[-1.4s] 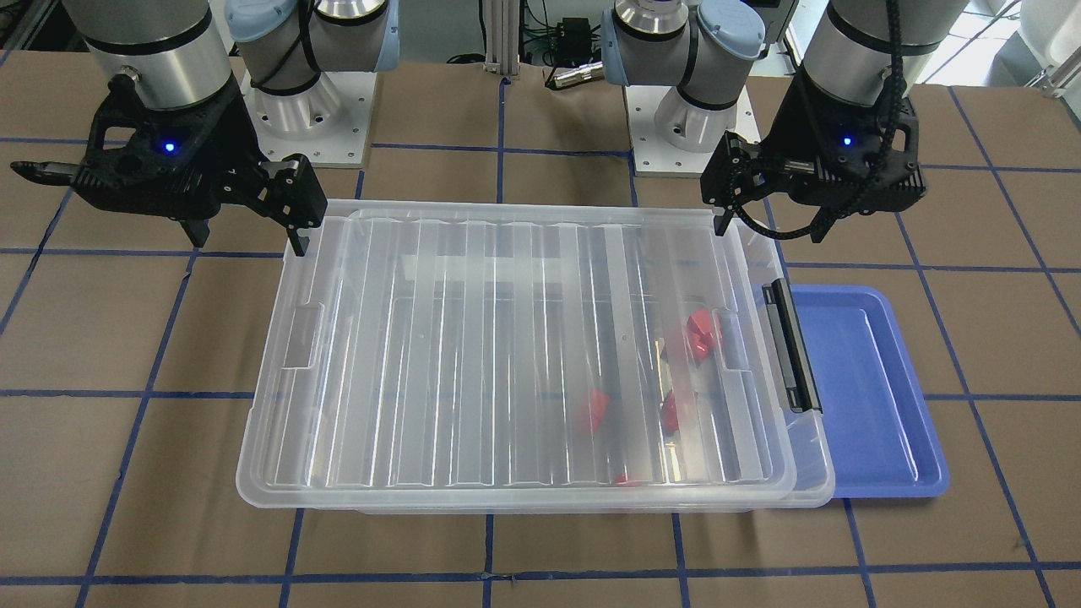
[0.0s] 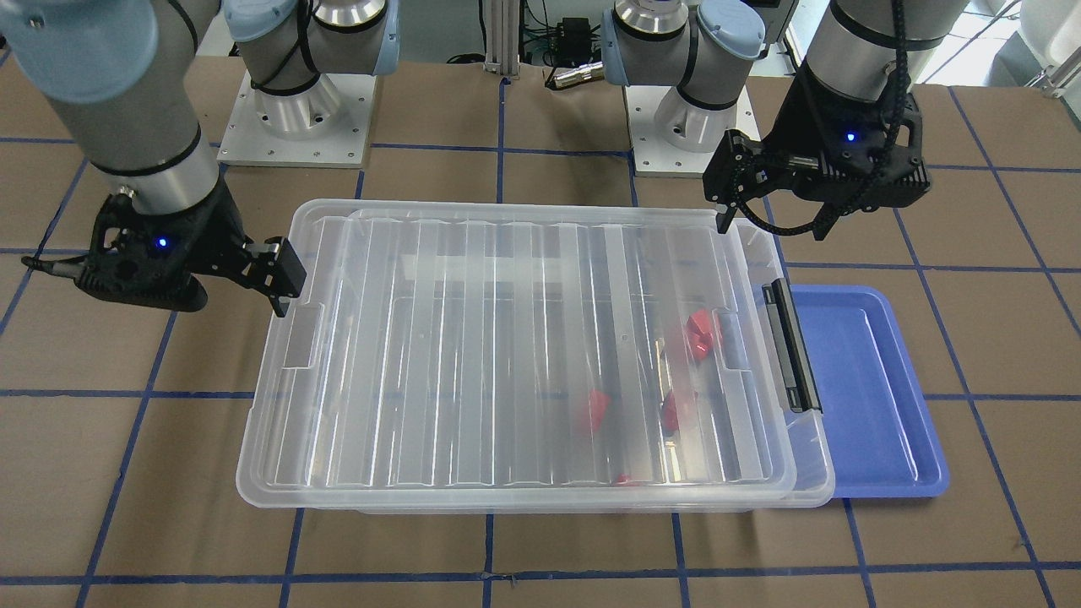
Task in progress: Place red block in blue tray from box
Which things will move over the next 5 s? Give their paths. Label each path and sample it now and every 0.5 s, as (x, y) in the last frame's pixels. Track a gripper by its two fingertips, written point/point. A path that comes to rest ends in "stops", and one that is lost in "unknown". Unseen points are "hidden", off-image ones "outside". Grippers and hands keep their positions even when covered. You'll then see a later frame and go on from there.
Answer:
clear plastic box lid: (519, 351) (505, 351) (492, 350) (446, 350) (386, 350) (367, 350) stops
robot's left gripper: (810, 236)/(722, 230) (809, 239)/(721, 232) (808, 237)/(721, 231) (808, 237)/(721, 230) (807, 235)/(720, 229) (785, 249)/(703, 241) (754, 318)/(680, 308) (736, 353)/(667, 343) (725, 379)/(659, 370) (716, 390)/(654, 382) (714, 403)/(653, 396)
robot's right gripper: (281, 308)/(197, 298) (282, 338)/(204, 328) (264, 337)/(185, 325) (212, 339)/(130, 323) (144, 339)/(63, 318) (129, 336)/(45, 316) (192, 299)/(102, 289) (277, 248)/(184, 247) (285, 246)/(193, 246) stops

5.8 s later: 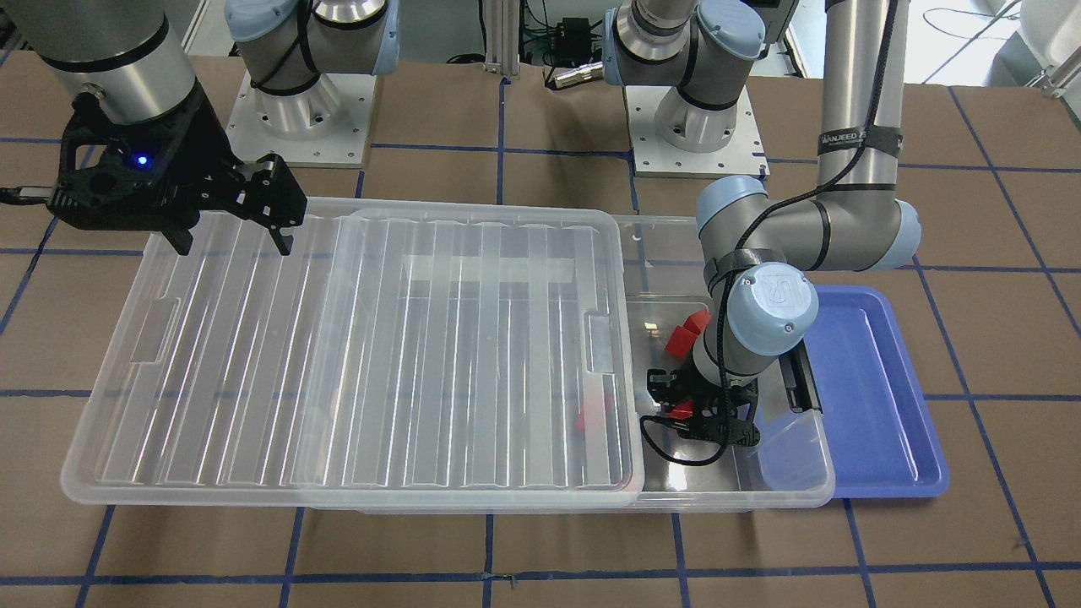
clear plastic box lid: (367, 350) (367, 350) (367, 350) (367, 350) (367, 350) (367, 350) (373, 350) (384, 352) (407, 353) (470, 353) (533, 353)
red block: (677, 409) (699, 392) (720, 375) (802, 363) (837, 376) (857, 394) (862, 403) (854, 405) stops
robot's left gripper: (694, 409)/(667, 406) (700, 414)/(677, 412) (727, 381)/(700, 379) (815, 351)/(786, 351) (907, 369)/(881, 365) (886, 396)/(863, 392) (897, 399)/(852, 391) (904, 336)/(827, 316) (806, 252)/(720, 241) (780, 235)/(695, 234) (793, 235)/(707, 235)
robot's right gripper: (284, 247)/(192, 246) (281, 247)/(189, 247) (279, 248)/(187, 247) (273, 250)/(181, 249) (210, 260)/(118, 254) (77, 269)/outside (72, 290)/outside (107, 316)/(27, 308) (153, 333)/(75, 327) (222, 338)/(144, 336) (278, 334)/(199, 336)

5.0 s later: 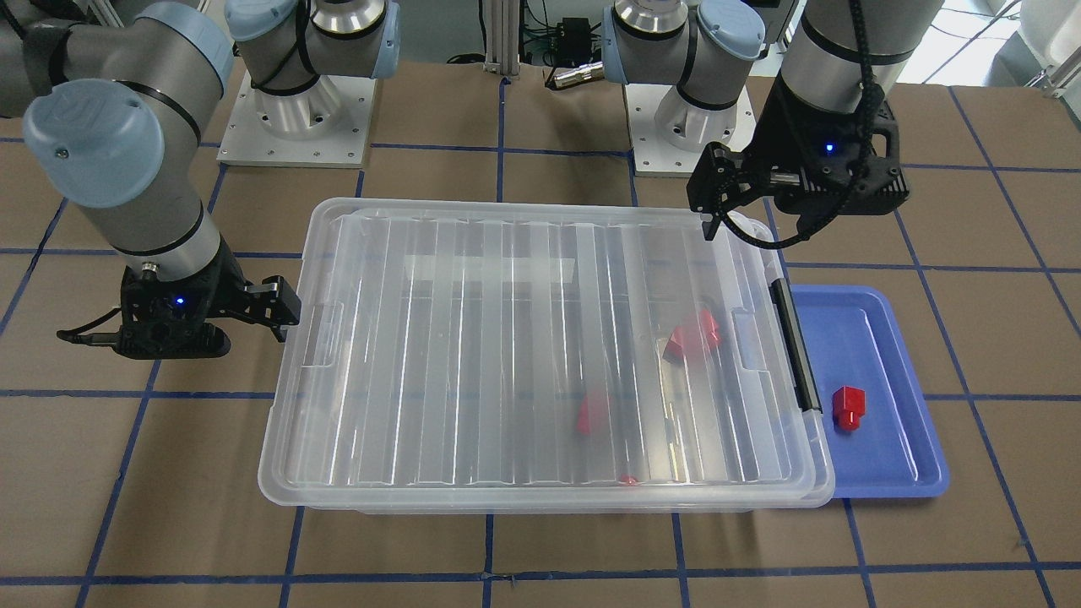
robot's left gripper: (797, 235)/(711, 236) (829, 238)/(744, 243) (809, 235)/(723, 238) (795, 234)/(708, 236) (796, 233)/(708, 234) (804, 229)/(717, 230) (817, 234)/(730, 229) (815, 237)/(728, 232) stops
robot's right gripper: (278, 334)/(199, 336) (263, 296)/(174, 299) (272, 230)/(182, 233) stops

